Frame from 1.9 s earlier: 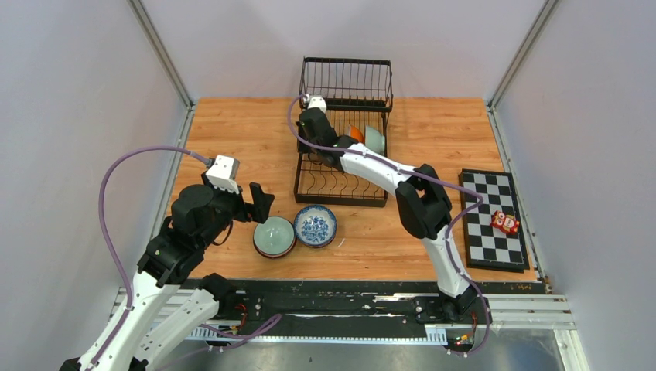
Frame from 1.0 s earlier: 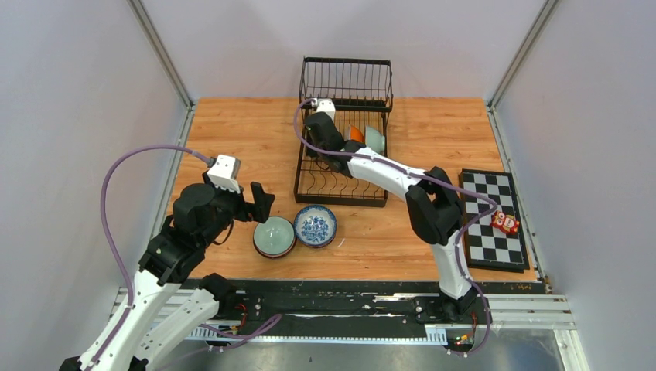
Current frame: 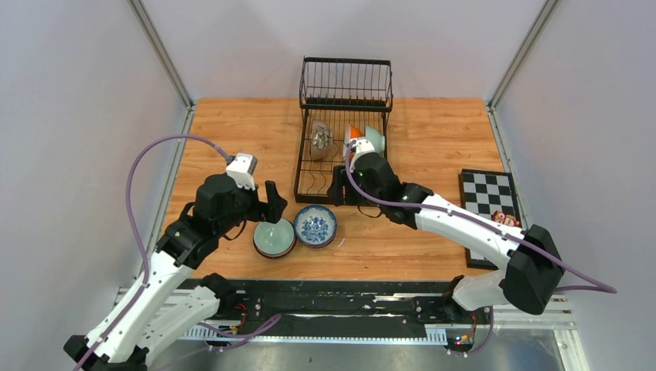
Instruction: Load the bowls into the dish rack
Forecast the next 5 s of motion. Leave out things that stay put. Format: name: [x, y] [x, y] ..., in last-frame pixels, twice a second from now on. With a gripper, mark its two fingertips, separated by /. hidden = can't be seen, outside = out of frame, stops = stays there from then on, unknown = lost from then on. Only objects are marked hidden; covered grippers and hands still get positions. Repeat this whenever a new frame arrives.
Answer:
blue and white floral bowl: [316, 225] [316, 225] [316, 225] [316, 225] [316, 225] [322, 216] [327, 209] [328, 205] stops
robot's left gripper: [258, 195]/[287, 201] [281, 211]/[306, 217] [292, 219]/[304, 222] [300, 218]/[300, 218] [297, 216]/[297, 216] [300, 206]/[300, 206] [310, 203]/[310, 203] [313, 197]/[313, 197] [314, 193]/[314, 193] stops
robot's right gripper: [328, 192]/[345, 187] [336, 213]/[353, 207] [340, 217]/[357, 211] [342, 220]/[360, 214] [344, 215]/[361, 209] [339, 215]/[360, 207] [340, 212]/[358, 203] [337, 209]/[352, 202] [334, 207]/[344, 201] stops

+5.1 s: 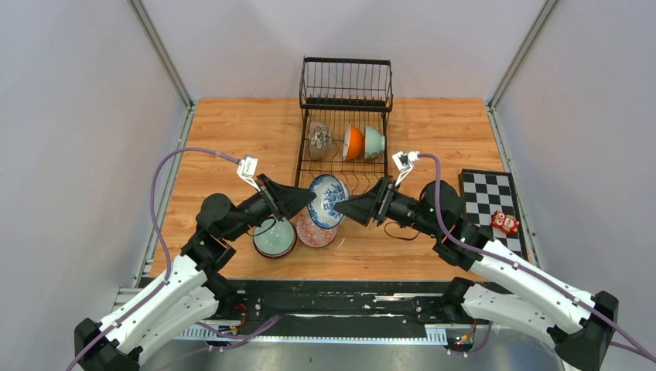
blue and white floral bowl: [328, 201] [331, 191] [347, 176] hidden [367, 177] [369, 178] [371, 178] stops
robot's left gripper: [311, 190]/[315, 193] [297, 185]/[312, 191] [269, 177]/[295, 184] [255, 184]/[285, 192] [254, 187]/[284, 197] [253, 189]/[283, 199] [253, 189]/[283, 199] [253, 189]/[283, 199] [256, 191]/[286, 200] [264, 196]/[293, 205] [266, 210]/[294, 216]
robot's right gripper: [335, 205]/[344, 201] [336, 196]/[347, 192] [341, 179]/[361, 175] [347, 171]/[369, 166] [356, 174]/[377, 170] [360, 176]/[380, 174] [359, 177]/[379, 176] [360, 177]/[380, 176] [358, 174]/[385, 173] [361, 177]/[384, 175] [335, 209]/[352, 202]

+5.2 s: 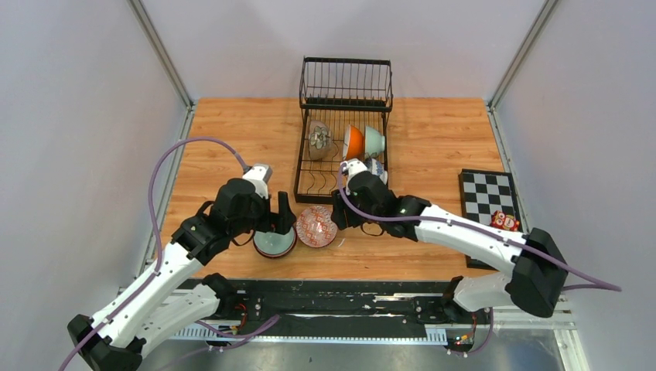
red patterned bowl with blue zigzag outside: [317, 226] [317, 226] [317, 226] [318, 227] [320, 228] [320, 228] [323, 227] [326, 220] [329, 213] stops
robot's left gripper: [267, 212]/[295, 217] [271, 218]/[298, 224] [272, 220]/[300, 226] [277, 221]/[303, 228] [291, 224]/[310, 229] [306, 225]/[307, 225] [312, 222]/[312, 222] [319, 211]/[320, 211] [322, 207]/[322, 207] stops
robot's right gripper: [332, 217]/[347, 211] [327, 219]/[338, 214] [333, 217]/[333, 217] [334, 218]/[335, 217] [334, 217]/[335, 217] [336, 217]/[337, 217] [332, 215]/[344, 209] [332, 222]/[358, 207] [330, 223]/[351, 210] [325, 220]/[342, 208] [325, 223]/[340, 212]

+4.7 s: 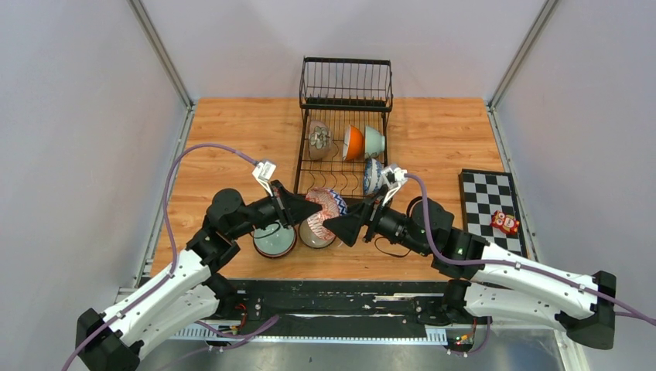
red patterned bowl with blue zigzag outside: [327, 213] [326, 212] [326, 212] [326, 212] [328, 210] [335, 193] [342, 176] [348, 174] stops
robot's left gripper: [321, 205]/[321, 205] [320, 204]/[320, 204] [320, 203]/[320, 203] [320, 204]/[320, 204] [314, 200]/[324, 206] [287, 191]/[310, 196] [261, 193]/[290, 198] [247, 199]/[278, 205] [248, 205]/[278, 211] stops
robot's right gripper: [324, 221]/[340, 210] [326, 222]/[340, 211] [326, 221]/[339, 210] [327, 218]/[338, 209] [329, 218]/[342, 208] [332, 199]/[351, 190] [329, 180]/[352, 173] [341, 171]/[362, 167] [340, 177]/[360, 173] stops

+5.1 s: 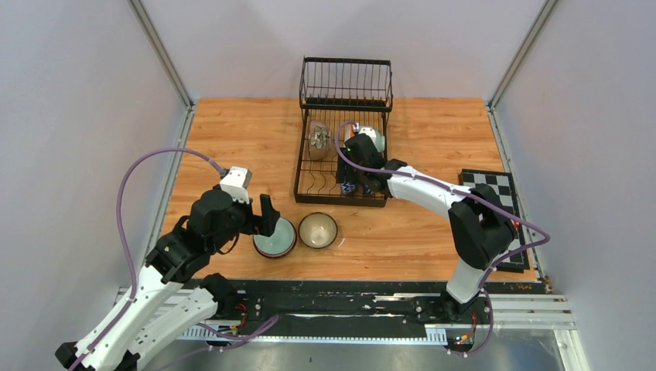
robot's left gripper: [248, 206]/[279, 212] [248, 206]/[279, 212] [248, 206]/[279, 212] [249, 206]/[279, 213] [251, 207]/[281, 214] [256, 208]/[285, 216] [268, 213]/[296, 219] [285, 220]/[312, 229] [295, 226]/[315, 232] [306, 228]/[309, 229] [307, 228]/[308, 229]
robot's right gripper: [339, 175]/[358, 175] [337, 177]/[360, 177] [339, 177]/[363, 176] [334, 190]/[356, 187] [328, 218]/[346, 214] [329, 228]/[338, 226] [334, 228]/[335, 228] [339, 226]/[340, 226] [339, 224]/[340, 224] [337, 219]/[338, 219] [329, 220]/[337, 216]

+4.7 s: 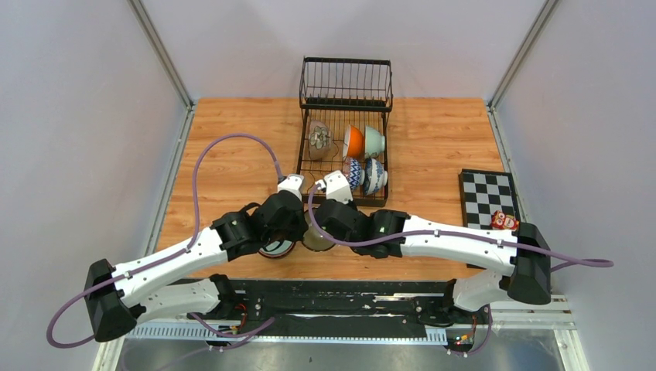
dark bowl with beige inside: [319, 231] [321, 235] [318, 232] [318, 228] [319, 226] [318, 226] [317, 226] [315, 226] [314, 221] [313, 206] [311, 190]
robot's left gripper: [306, 226]/[307, 227] [308, 229]/[310, 229] [309, 223]/[311, 223] [314, 218]/[315, 219] [318, 217]/[318, 218] [315, 216]/[316, 216] [315, 216]/[316, 217] [314, 215]/[315, 215] [310, 211]/[314, 213] [295, 204]/[311, 212] [258, 197]/[284, 201]
robot's right gripper: [336, 219]/[337, 218] [323, 221]/[340, 213] [320, 231]/[346, 215] [320, 236]/[342, 218] [316, 239]/[335, 220] [315, 238]/[332, 220] [315, 238]/[331, 221] [317, 233]/[330, 220] [316, 234]/[329, 221] [312, 220]/[328, 208] [306, 199]/[328, 189]

